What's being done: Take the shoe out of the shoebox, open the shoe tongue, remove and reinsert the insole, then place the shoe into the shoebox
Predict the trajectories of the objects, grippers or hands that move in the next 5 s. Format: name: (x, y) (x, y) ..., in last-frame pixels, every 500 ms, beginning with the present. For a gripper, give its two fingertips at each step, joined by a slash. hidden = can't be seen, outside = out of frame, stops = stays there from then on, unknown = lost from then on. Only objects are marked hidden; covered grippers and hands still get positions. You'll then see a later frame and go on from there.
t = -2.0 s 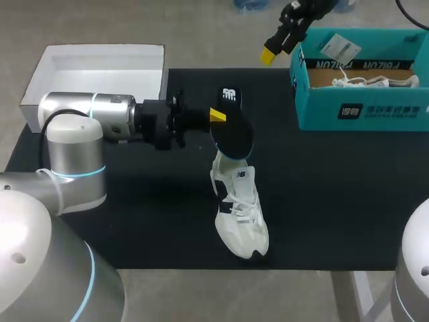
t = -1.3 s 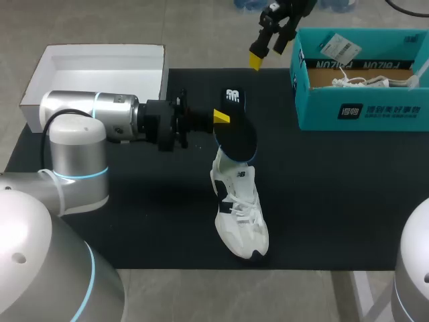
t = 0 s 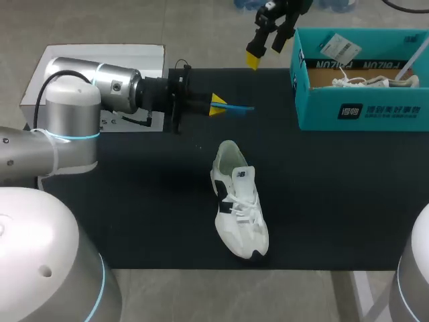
black and blue insole: (233, 109) (228, 101) (233, 91) (233, 83) (233, 78) (234, 78) (233, 77) (233, 77) (233, 77) (230, 75) (229, 79)
robot's left gripper: (227, 106)/(227, 108) (223, 103)/(223, 104) (228, 94)/(228, 95) (227, 84)/(227, 84) (228, 75)/(228, 74) (229, 74)/(229, 74) (229, 74)/(229, 74) (229, 74)/(229, 74) (229, 74)/(229, 74) (229, 66)/(229, 66) (220, 84)/(219, 84)
robot's right gripper: (252, 68)/(274, 54) (252, 68)/(274, 54) (253, 68)/(274, 54) (253, 68)/(275, 54) (252, 68)/(274, 54) (252, 68)/(274, 54) (253, 68)/(278, 54) (236, 83)/(267, 63) (241, 85)/(270, 64) stops

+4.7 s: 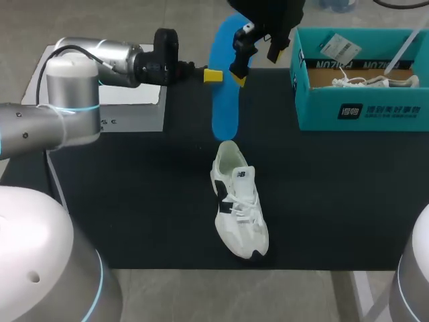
black and blue insole: (229, 74) (229, 81) (230, 88) (228, 88) (220, 111) (223, 123) (223, 126) (221, 128) (223, 109) (223, 95) (223, 94)
robot's left gripper: (223, 75)/(223, 75) (223, 93)/(222, 93) (223, 93)/(223, 94) (227, 84)/(227, 85) (211, 108)/(210, 109) (219, 118)/(219, 119) (223, 115)/(223, 117) (216, 125)/(216, 126) (221, 113)/(221, 114) (217, 93)/(217, 94) (217, 93)/(216, 94)
robot's right gripper: (240, 85)/(270, 64) (240, 85)/(270, 64) (240, 85)/(270, 64) (240, 85)/(270, 64) (240, 85)/(270, 64) (240, 85)/(270, 64) (240, 85)/(270, 64) (240, 85)/(270, 64) (240, 85)/(270, 64) (240, 85)/(270, 64) (251, 84)/(279, 67)

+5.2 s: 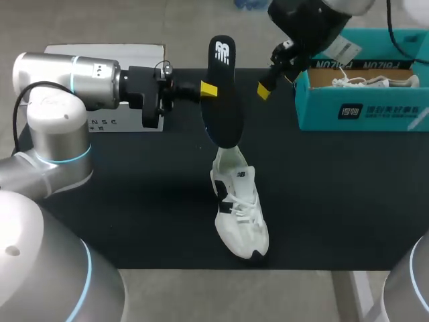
black and blue insole: (223, 94) (223, 94) (223, 94) (223, 94) (223, 94) (223, 94) (223, 94) (222, 93) (222, 93) (226, 89) (235, 80)
robot's left gripper: (217, 93)/(217, 94) (217, 93)/(217, 94) (217, 93)/(217, 94) (217, 93)/(217, 94) (217, 93)/(217, 94) (217, 93)/(217, 94) (217, 93)/(217, 94) (217, 93)/(217, 94) (217, 93)/(217, 94) (219, 94)/(218, 100) (190, 80)/(187, 112)
robot's right gripper: (263, 96)/(287, 82) (268, 98)/(284, 90) (264, 88)/(268, 84) (265, 91)/(262, 92) (261, 87)/(259, 94) (238, 85)/(236, 93) (227, 90)/(224, 99) (229, 96)/(226, 102) (228, 99)/(228, 100) (232, 95)/(232, 95) (242, 87)/(242, 87)

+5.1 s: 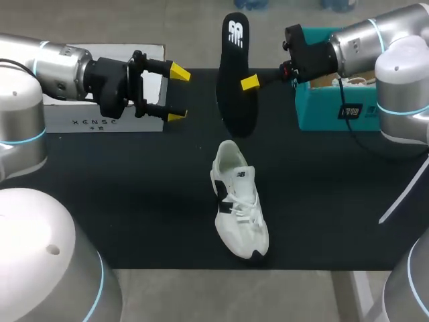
black and blue insole: (237, 78) (237, 78) (237, 78) (237, 78) (237, 78) (237, 78) (236, 81) (231, 93) (229, 108) (231, 121) (229, 138)
robot's left gripper: (189, 79)/(186, 112) (189, 79)/(187, 112) (172, 75)/(161, 109) (164, 94)/(148, 127) (167, 98)/(149, 130) (151, 110)/(136, 139) (150, 114)/(139, 143) stops
robot's right gripper: (242, 87)/(242, 87) (242, 87)/(242, 87) (242, 87)/(242, 87) (242, 87)/(242, 87) (242, 87)/(242, 87) (242, 87)/(242, 87) (242, 87)/(242, 87) (237, 101)/(237, 101) (234, 117)/(234, 117) (235, 129)/(235, 129) (234, 147)/(234, 147)

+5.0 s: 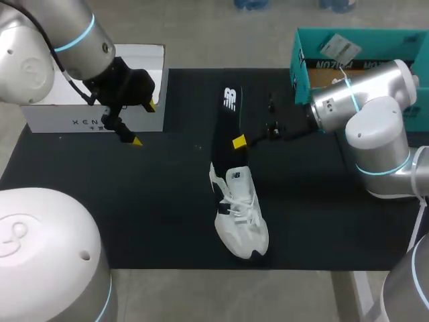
black and blue insole: (229, 138) (229, 155) (230, 160) (230, 164) (229, 176) (229, 176) (230, 178) (232, 190) (233, 188) (233, 188) (236, 201)
robot's right gripper: (234, 147)/(234, 147) (234, 168)/(235, 168) (232, 156)/(237, 156) (234, 152)/(234, 152) (229, 175)/(229, 175) (230, 159)/(235, 159) (231, 157)/(232, 157) (233, 177)/(233, 177) (233, 163)/(237, 163) (230, 160)/(231, 160) (230, 177)/(231, 177)

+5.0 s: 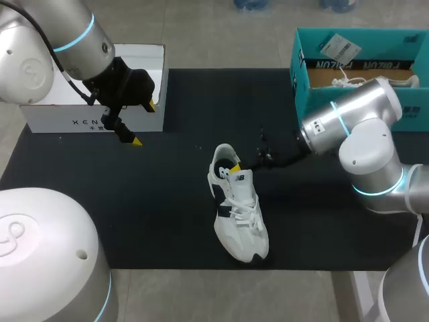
robot's right gripper: (230, 177)/(231, 177) (226, 166)/(234, 167) (226, 136)/(245, 141) (228, 142)/(255, 148) (216, 138)/(248, 144) (221, 154)/(232, 153) (226, 165)/(226, 165) (228, 181)/(228, 181) (229, 183)/(229, 183) (232, 177)/(233, 177) (232, 188)/(236, 188)

